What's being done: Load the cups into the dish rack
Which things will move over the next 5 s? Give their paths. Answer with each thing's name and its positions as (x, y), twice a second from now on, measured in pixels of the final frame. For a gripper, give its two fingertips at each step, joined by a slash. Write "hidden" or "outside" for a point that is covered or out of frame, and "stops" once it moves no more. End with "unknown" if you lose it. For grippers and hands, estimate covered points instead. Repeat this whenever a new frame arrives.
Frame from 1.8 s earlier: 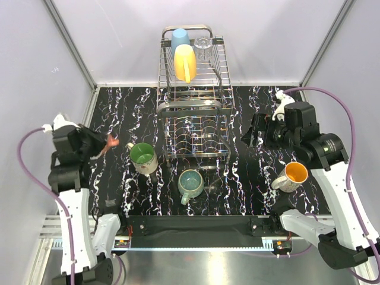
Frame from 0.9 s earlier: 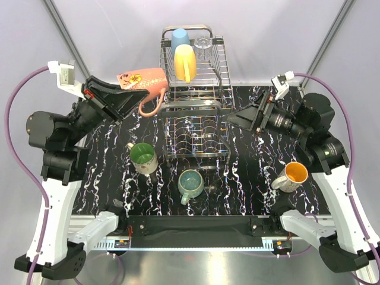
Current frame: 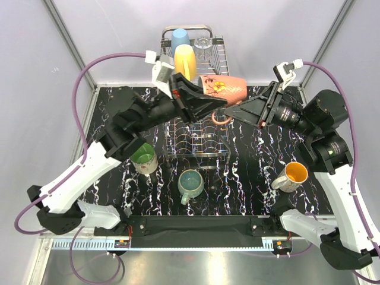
salmon pink flower mug: (223, 91) (230, 94) (236, 95) (233, 92) (222, 73) (209, 61) (202, 73) stops
robot's left gripper: (226, 98)/(227, 100) (239, 102)/(240, 104) (240, 105)/(241, 107) (226, 102)/(236, 124) (141, 102)/(161, 110) (123, 123)/(146, 124) (114, 130)/(137, 131) (115, 133)/(138, 133) (119, 133)/(143, 133) (117, 136)/(139, 136) (119, 145)/(140, 143)
robot's right gripper: (226, 110)/(226, 112) (229, 115)/(229, 116) (228, 116)/(228, 116) (225, 113)/(226, 114) (223, 89)/(225, 90) (206, 76)/(209, 76) (204, 88)/(207, 88) (204, 85)/(209, 84) (199, 83)/(211, 82) (204, 79)/(227, 76) (234, 101)/(258, 99)

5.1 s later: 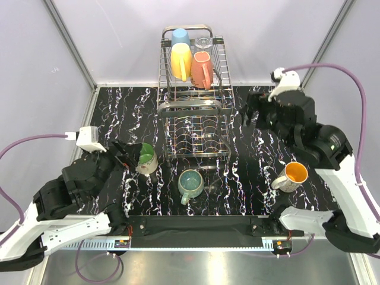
cream floral mug with green interior: (144, 158) (144, 158) (144, 158) (144, 158) (144, 158) (144, 158) (144, 158) (144, 158) (143, 158) (139, 159) (137, 161)
robot's left gripper: (120, 146)/(141, 144) (125, 148)/(147, 147) (128, 154)/(150, 153) (131, 158)/(151, 157) (130, 157)/(141, 155) (139, 155)/(149, 152) (144, 156)/(153, 154) (147, 158)/(155, 156) (149, 158)/(156, 155) (147, 156)/(152, 154) (145, 155)/(148, 153)
robot's right gripper: (242, 111)/(266, 110) (250, 152)/(273, 155) (239, 159)/(261, 163) (235, 161)/(257, 164) (238, 162)/(260, 164) stops

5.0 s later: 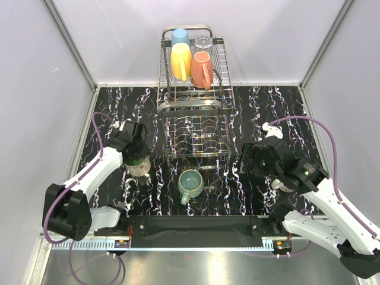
cream floral mug with green interior: (137, 161) (133, 165) (125, 155) (117, 130) (133, 97) (164, 86) (177, 89) (179, 97) (181, 107) (183, 110) (188, 104)
robot's left gripper: (146, 155)/(148, 153) (143, 161)/(147, 159) (137, 159)/(138, 158) (111, 125)/(112, 124) (133, 91)/(133, 90) (144, 72)/(143, 71) (164, 75)/(162, 73) (166, 82)/(165, 80) (169, 96)/(167, 94) (170, 97)/(168, 95) (178, 109)/(155, 89)
robot's right gripper: (238, 164)/(260, 166) (238, 164)/(260, 165) (238, 164)/(259, 165) (234, 155)/(256, 155) (213, 148)/(224, 132) (189, 130)/(192, 102) (182, 125)/(186, 96) (197, 132)/(202, 102) (195, 127)/(199, 100) (186, 120)/(186, 114) (188, 122)/(188, 117)

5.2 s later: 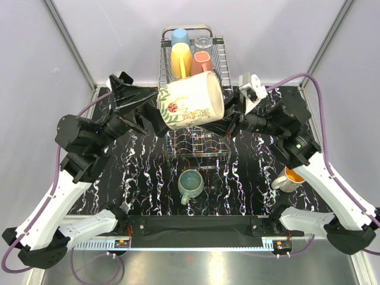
cream floral mug with green interior: (191, 101) (249, 77) (289, 82) (252, 94) (227, 97) (211, 98) stops
robot's left gripper: (182, 112)/(158, 91) (174, 113)/(169, 100) (125, 115)/(130, 118) (127, 137)/(142, 134) (127, 146)/(142, 142) (130, 148)/(145, 144) (129, 149)/(145, 144) (130, 150)/(145, 146) (136, 160)/(149, 157) (147, 170)/(155, 168) (166, 183)/(173, 183)
robot's right gripper: (195, 121)/(196, 116) (246, 99)/(251, 97) (293, 98)/(297, 99) (250, 110)/(253, 111) (221, 111)/(224, 111) (214, 116)/(216, 115) (216, 114)/(219, 113) (211, 109)/(222, 106) (214, 109)/(229, 106) (237, 117)/(253, 119) (243, 123)/(261, 127)

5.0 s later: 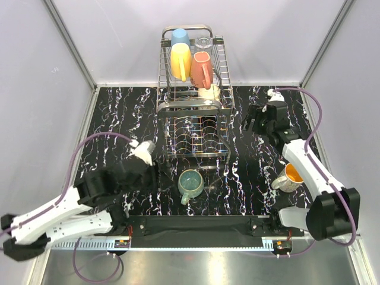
speckled teal mug: (191, 185) (191, 185) (191, 185) (191, 185) (191, 186) (195, 189) (218, 168) (242, 131) (245, 111) (252, 108) (254, 107)
robot's left gripper: (166, 183)/(173, 183) (181, 187)/(194, 191) (192, 183)/(204, 189) (195, 183)/(207, 191) (199, 188)/(203, 191) (208, 191)/(210, 192) (232, 169)/(233, 170) (254, 136)/(256, 138) (257, 117)/(258, 120) (261, 114)/(262, 116) (263, 114)/(264, 117)
robot's right gripper: (243, 123)/(261, 127) (245, 126)/(263, 131) (249, 134)/(267, 138) (250, 137)/(269, 141) (253, 140)/(273, 144) (255, 144)/(274, 147) (248, 157)/(261, 154) (256, 167)/(267, 157) (246, 141)/(246, 133) (250, 135)/(245, 128) (250, 132)/(244, 127)

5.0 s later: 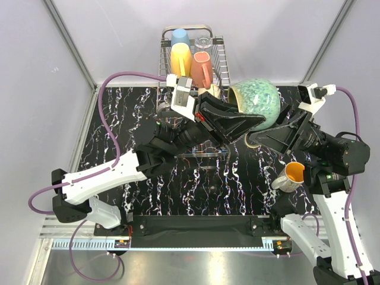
speckled teal mug: (254, 107) (257, 105) (252, 101) (254, 94) (272, 93) (256, 114) (230, 112) (219, 118) (216, 125) (212, 125) (209, 126)
robot's left gripper: (263, 114)/(264, 117) (266, 116)/(266, 118) (256, 108)/(258, 119) (234, 108)/(243, 128) (171, 110)/(185, 126) (144, 131)/(167, 138) (135, 135)/(157, 140) (138, 136)/(160, 140) (142, 137)/(164, 141) (142, 137)/(164, 141) (138, 139)/(159, 143)
robot's right gripper: (250, 132)/(244, 127) (250, 133)/(247, 130) (246, 128)/(244, 126) (247, 120)/(246, 119) (262, 113)/(265, 114) (252, 129)/(256, 130) (230, 124)/(233, 125) (222, 130)/(224, 131) (219, 135)/(222, 136) (215, 135)/(220, 135) (212, 133)/(223, 132)

